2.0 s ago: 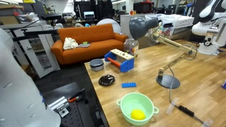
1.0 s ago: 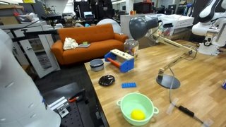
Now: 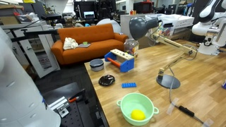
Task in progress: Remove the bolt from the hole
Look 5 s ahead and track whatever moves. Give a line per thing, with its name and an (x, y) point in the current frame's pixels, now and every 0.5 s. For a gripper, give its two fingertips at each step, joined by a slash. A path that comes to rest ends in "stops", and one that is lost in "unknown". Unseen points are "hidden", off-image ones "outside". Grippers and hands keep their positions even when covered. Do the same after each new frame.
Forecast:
gripper: (112, 20)/(102, 20) (113, 19)/(103, 19) (113, 20)/(104, 20) (114, 32)/(106, 32) (114, 31)/(106, 31) (114, 36)/(106, 35) (116, 50)/(109, 48) (116, 50)/(109, 48) (123, 49)/(116, 47) (124, 52)/(117, 49) (124, 51)/(117, 49)

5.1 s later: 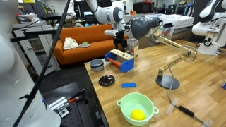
small gray bolt: (123, 55) (123, 55) (123, 55) (123, 55) (123, 55) (123, 55) (124, 54) (124, 50) (121, 48) (117, 53) (113, 59)
gripper: (124, 52)/(117, 50) (125, 55)/(118, 52) (125, 54)/(120, 52) (124, 55)/(121, 54) (123, 55)/(122, 54) (123, 55)/(122, 54) (124, 55)/(123, 54) (124, 49)/(123, 49) (121, 45)/(120, 45) (114, 50)/(113, 49) (111, 55)/(110, 54)

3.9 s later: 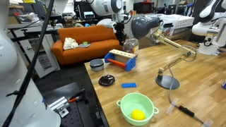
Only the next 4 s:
small gray bolt: (123, 46) (118, 52) (114, 58) (111, 64) (111, 68) (112, 70) (115, 70) stops
gripper: (122, 45)/(121, 45) (116, 49)/(114, 48) (111, 53)/(110, 52) (110, 62)/(108, 62) (110, 66)/(109, 65) (111, 66)/(109, 65) (111, 66)/(108, 64) (113, 62)/(107, 59) (112, 51)/(106, 49)

